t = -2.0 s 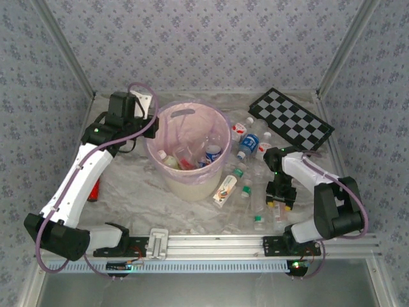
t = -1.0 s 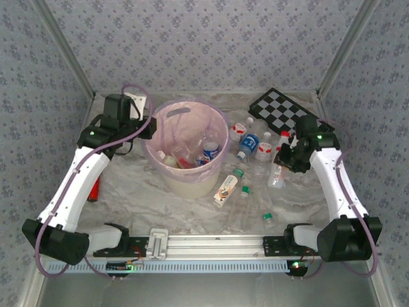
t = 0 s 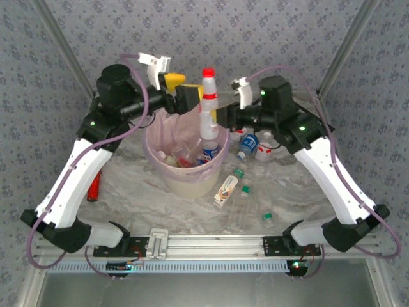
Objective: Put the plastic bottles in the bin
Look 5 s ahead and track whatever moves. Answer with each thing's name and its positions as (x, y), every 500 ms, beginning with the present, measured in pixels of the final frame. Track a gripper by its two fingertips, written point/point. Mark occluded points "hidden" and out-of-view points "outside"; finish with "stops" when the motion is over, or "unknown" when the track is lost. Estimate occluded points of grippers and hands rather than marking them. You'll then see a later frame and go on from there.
red-capped bottle: (209, 106) (193, 116) (195, 122) (199, 131) (199, 138) (200, 146) stops
clear bottle with green neck band: (263, 204) (263, 204) (263, 204) (263, 204) (263, 204) (263, 204) (263, 204) (264, 204) (263, 182) (261, 151) (245, 138)
robot's left gripper: (185, 78)/(202, 88) (196, 77)/(202, 79) (193, 78)/(199, 81) (204, 98)/(209, 101) (200, 112)/(206, 114) (191, 116)/(208, 124) (183, 104)/(204, 113) (160, 104)/(184, 114) (166, 108)/(188, 117) (203, 100)/(221, 110) (238, 116)/(252, 127)
robot's right gripper: (214, 114)/(216, 113) (198, 122)/(201, 121) (219, 115)/(237, 109) (263, 124)/(281, 126) (264, 132)/(282, 137) (266, 146)/(286, 153) (260, 195)/(276, 200) (256, 195)/(271, 200) (264, 187)/(275, 191) (257, 150)/(267, 148) (243, 146)/(251, 138)

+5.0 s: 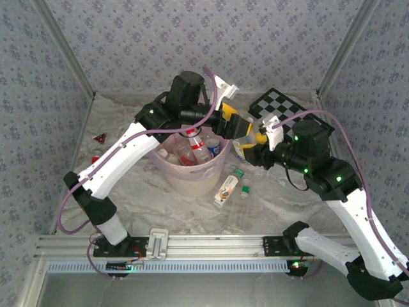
red-capped bottle: (199, 149) (199, 149) (199, 149) (199, 149) (198, 149) (197, 149) (198, 150) (199, 155) (196, 163) stops
clear bottle with green neck band: (245, 138) (245, 134) (241, 125) (229, 121) (208, 124) (196, 127) (197, 129) (196, 129) (197, 145) stops
robot's left gripper: (237, 114)/(251, 126) (239, 120)/(250, 130) (241, 121)/(249, 128) (206, 89)/(217, 96) (181, 95)/(195, 100) (191, 113)/(204, 117) (194, 114)/(206, 118) (187, 114)/(198, 118) (190, 132)/(201, 134) (170, 119)/(190, 124) (184, 126)/(191, 129)
robot's right gripper: (243, 146)/(252, 139) (243, 140)/(252, 132) (242, 140)/(256, 129) (255, 143)/(280, 131) (265, 144)/(289, 143) (269, 151)/(292, 155) (267, 155)/(289, 161) stops

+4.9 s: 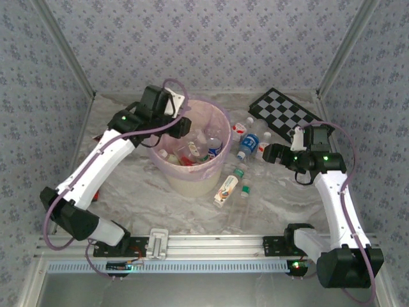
square bottle with white label: (240, 207) (240, 207) (240, 207) (241, 206) (251, 194) (259, 153) (245, 135) (238, 129) (228, 123) (204, 114) (202, 134)
robot's left gripper: (180, 123)/(188, 125) (182, 127)/(194, 132) (160, 111)/(179, 118) (155, 120)/(175, 126) (165, 119)/(183, 127) (207, 113)/(220, 123) (230, 115)/(242, 127) (236, 113)/(243, 120) (224, 104)/(232, 111) (189, 94)/(200, 99) (199, 125)/(209, 128)
robot's right gripper: (266, 154)/(287, 161) (267, 157)/(283, 163) (247, 191)/(261, 196) (242, 186)/(251, 190) (254, 179)/(260, 182) (265, 126)/(270, 127) (244, 107)/(247, 106) (239, 101)/(242, 99) (246, 100)/(264, 97) (266, 119)/(285, 122) (268, 128)/(287, 132)

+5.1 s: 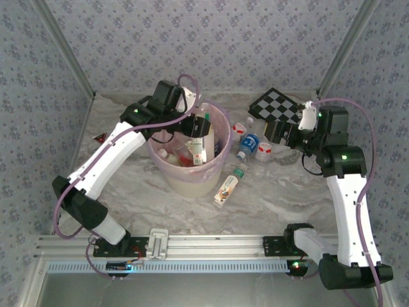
white-capped bottle with red label: (263, 154) (263, 154) (263, 154) (263, 154) (263, 154) (263, 154) (268, 152) (273, 138) (252, 131) (229, 125) (208, 112)
robot's left gripper: (198, 126)/(209, 129) (195, 125)/(212, 133) (199, 125)/(207, 129) (200, 131)/(205, 134) (191, 132)/(206, 138) (177, 133)/(197, 142) (178, 129)/(199, 138) (181, 110)/(202, 118) (206, 99)/(222, 102) (229, 99)/(239, 101) (230, 99)/(234, 100)
robot's right gripper: (267, 128)/(287, 133) (265, 133)/(284, 138) (265, 134)/(283, 140) (264, 142)/(284, 148) (264, 159)/(277, 163) (254, 165)/(272, 170) (258, 164)/(271, 166) (268, 153)/(279, 156) (249, 151)/(258, 149) (235, 153)/(243, 148) (229, 152)/(247, 142)

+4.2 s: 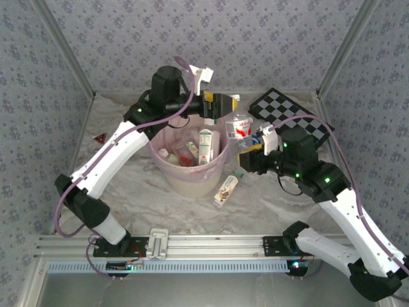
clear bottle with green neck band: (196, 148) (195, 148) (194, 148) (194, 147) (197, 150) (205, 150) stops
square bottle with white label: (209, 138) (208, 138) (208, 137) (207, 137) (210, 133) (216, 125) stops
white-capped bottle with red label: (240, 131) (219, 119) (198, 107) (178, 95) (180, 114) (184, 130) stops
bin with pink liner: (191, 147) (190, 147) (189, 146) (188, 146) (190, 145) (197, 143) stops
robot's left gripper: (221, 100)/(236, 103) (231, 99)/(236, 100) (219, 87)/(224, 89) (164, 62)/(171, 65) (182, 85)/(188, 88) (188, 110)/(194, 113) (187, 100)/(200, 107) (191, 112)/(196, 114) (188, 114)/(196, 117) (175, 118)/(190, 125) (182, 132)/(196, 137)
robot's right gripper: (239, 155)/(247, 151) (233, 151)/(242, 146) (240, 151)/(264, 140) (252, 152)/(277, 146) (255, 152)/(281, 147) (255, 151)/(281, 147) (256, 151)/(281, 148) (269, 148)/(295, 151) (269, 149)/(288, 155) (261, 141)/(277, 150) (251, 136)/(265, 145)

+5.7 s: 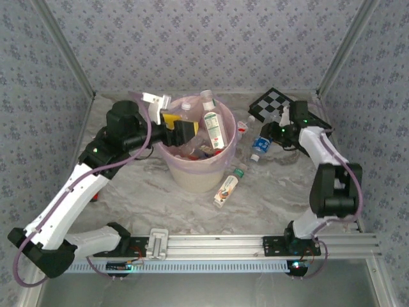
blue-label water bottle: (265, 136) (265, 142) (243, 150) (242, 144) (203, 109) (188, 105) (190, 123) (190, 133) (192, 134) stops
robot's left gripper: (181, 119)/(197, 125) (212, 97)/(229, 104) (241, 109)/(258, 117) (245, 110)/(255, 116) (191, 70)/(203, 72) (180, 83)/(192, 82) (188, 103)/(199, 103) (182, 100)/(202, 104) (186, 116)/(195, 119) (187, 123)/(195, 125) (172, 119)/(188, 124)
robot's right gripper: (262, 135)/(272, 139) (262, 144)/(272, 144) (246, 151)/(253, 146) (243, 148)/(253, 141) (256, 144)/(277, 136) (264, 146)/(286, 142) (263, 146)/(285, 144) (263, 146)/(284, 145) (262, 147)/(284, 147) (260, 145)/(281, 147) (261, 142)/(281, 154)

